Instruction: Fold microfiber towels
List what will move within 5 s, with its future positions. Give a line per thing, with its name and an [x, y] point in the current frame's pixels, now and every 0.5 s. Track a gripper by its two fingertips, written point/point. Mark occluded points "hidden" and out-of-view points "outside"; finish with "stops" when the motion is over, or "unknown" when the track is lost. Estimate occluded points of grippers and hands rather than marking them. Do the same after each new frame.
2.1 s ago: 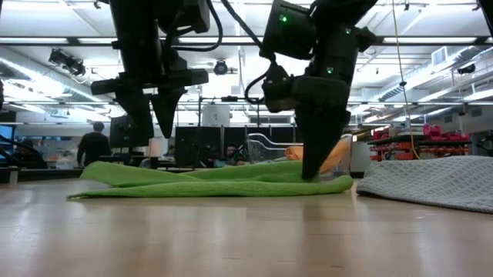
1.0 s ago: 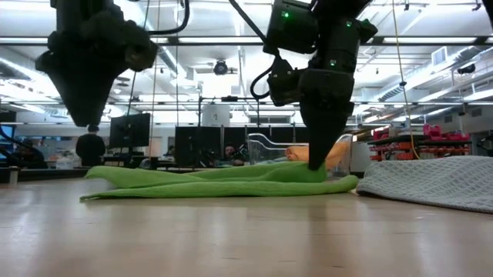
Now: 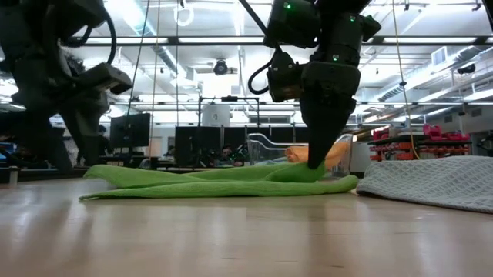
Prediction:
green microfiber towel: [220, 181] [220, 181] [221, 180] [224, 171] [227, 161] [229, 164] [229, 176] [230, 180] [230, 182] stops
robot's left gripper: [71, 173]/[94, 163] [88, 184]/[111, 170] [115, 165]/[118, 163] [147, 131]/[147, 130] [157, 103]/[157, 102] [128, 123]/[129, 123] [133, 155]/[135, 153] [129, 166]/[135, 159] [123, 169]/[140, 141] [144, 147]/[163, 111] [101, 166]/[123, 128]
robot's right gripper: [314, 166]/[314, 166] [313, 166]/[313, 166] [314, 166]/[314, 166] [317, 147]/[317, 147] [337, 139]/[337, 139] [351, 153]/[351, 153] [355, 158]/[355, 158] [357, 156]/[356, 158] [360, 154]/[359, 159] [371, 155]/[368, 159] [354, 124]/[354, 130]

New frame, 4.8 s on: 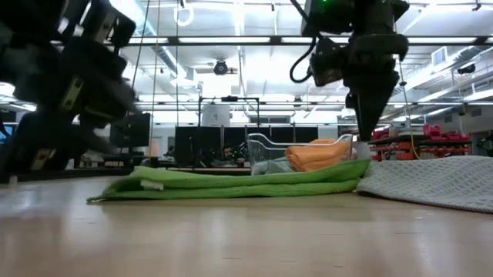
green microfiber towel: [232, 183] [232, 183] [232, 183] [232, 183] [232, 183] [231, 183] [229, 183] [224, 183] [216, 180] [208, 176] [181, 176]
robot's left gripper: [115, 152]/[135, 113] [164, 113]/[177, 79] [179, 132]/[190, 112] [168, 149]/[181, 133] [169, 148]/[180, 134] [168, 148]/[179, 134] [168, 148]/[179, 134] [167, 149]/[177, 135] [142, 173]/[151, 163] [135, 181]/[136, 180] [153, 171]/[154, 171]
robot's right gripper: [367, 136]/[365, 141] [339, 116]/[343, 125] [335, 138]/[344, 150] [342, 160]/[354, 172] [330, 163]/[342, 174] [316, 180]/[328, 192] [304, 180]/[317, 192] [308, 185]/[313, 189] [301, 171]/[301, 172] [279, 145]/[279, 145] [252, 125]/[252, 125]

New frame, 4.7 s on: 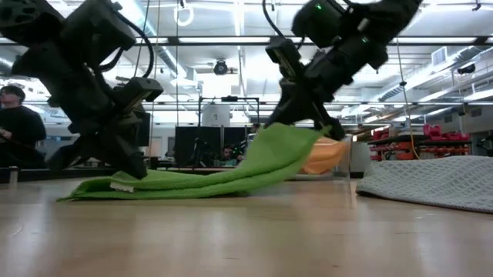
green microfiber towel: [204, 174] [166, 177] [129, 180] [126, 179] [164, 179] [203, 179] [213, 178] [196, 177] [182, 174] [180, 174] [187, 175]
robot's left gripper: [141, 178]/[143, 176] [152, 177]/[154, 176] [138, 166]/[139, 165] [99, 178]/[101, 177] [123, 188]/[124, 188] [185, 185]/[185, 185] [205, 182]/[206, 181] [172, 129]/[173, 129] [167, 96]/[169, 95] [115, 146]/[118, 146] [122, 169]/[122, 169]
robot's right gripper: [268, 131]/[268, 131] [237, 133]/[237, 134] [189, 133]/[189, 133] [187, 127]/[188, 128] [203, 141]/[203, 141] [264, 134]/[264, 134] [249, 142]/[249, 142] [237, 138]/[237, 138] [227, 131]/[227, 131] [223, 126]/[223, 126] [225, 124]/[225, 124]

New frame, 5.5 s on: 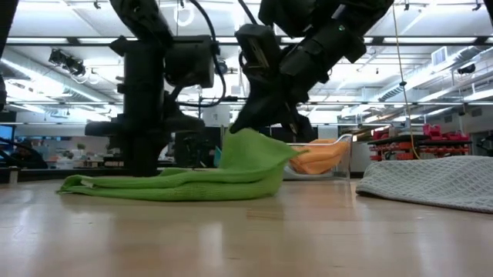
green microfiber towel: [194, 175] [209, 172] [216, 172] [215, 176] [216, 174] [218, 172] [216, 175] stops
robot's left gripper: [142, 187]/[143, 187] [179, 186]/[180, 186] [190, 184]/[190, 184] [194, 182]/[196, 182] [194, 182]/[196, 181] [195, 181]/[198, 180] [199, 180]/[202, 179] [201, 171]/[203, 170] [202, 149]/[203, 149] [204, 51]/[204, 50] [240, 93]/[241, 91]
robot's right gripper: [235, 133]/[235, 133] [261, 128]/[261, 128] [232, 126]/[232, 126] [217, 145]/[218, 146] [220, 141]/[226, 150] [223, 127]/[230, 138] [233, 124]/[239, 135] [270, 135]/[273, 142] [274, 147]/[274, 147] [264, 137]/[264, 137] [278, 153]/[278, 153]

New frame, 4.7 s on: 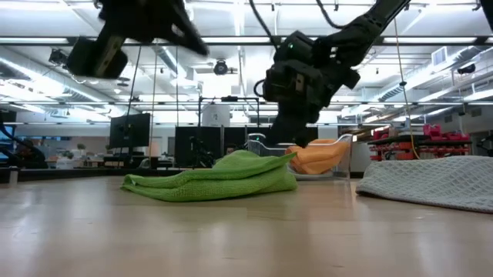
robot's left gripper: [205, 51]/[206, 50] [257, 100]/[259, 99] [236, 110]/[238, 108] [233, 108]/[236, 106] [231, 108]/[234, 106] [226, 96]/[227, 95] [201, 61]/[202, 61] [192, 57]/[194, 55] [171, 53]/[174, 50] [170, 57]/[172, 55] [233, 44]/[234, 43]
robot's right gripper: [266, 143]/[266, 143] [292, 164]/[292, 164] [282, 162]/[282, 162] [276, 158]/[276, 158] [301, 174]/[301, 174] [286, 169]/[286, 169] [257, 162]/[257, 162] [183, 155]/[183, 155] [171, 145]/[171, 145] [255, 137]/[255, 137] [252, 162]/[252, 162]

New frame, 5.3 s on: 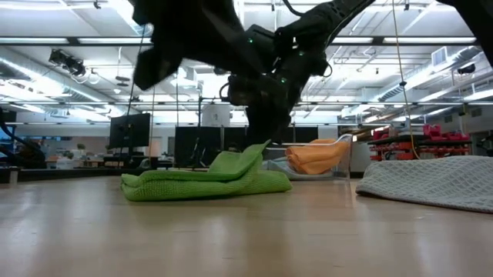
robot's left gripper: [254, 74]/[255, 73] [284, 135]/[286, 134] [240, 169]/[241, 169] [221, 155]/[222, 155] [253, 111]/[257, 109] [257, 127]/[272, 120] [244, 147]/[264, 141] [245, 160]/[265, 154] [248, 167]/[268, 161] [252, 168]/[261, 165] [250, 165]/[251, 165]
robot's right gripper: [243, 159]/[243, 159] [234, 161]/[234, 161] [233, 180]/[233, 180] [229, 178]/[229, 178] [229, 179]/[229, 179] [228, 177]/[228, 177] stops

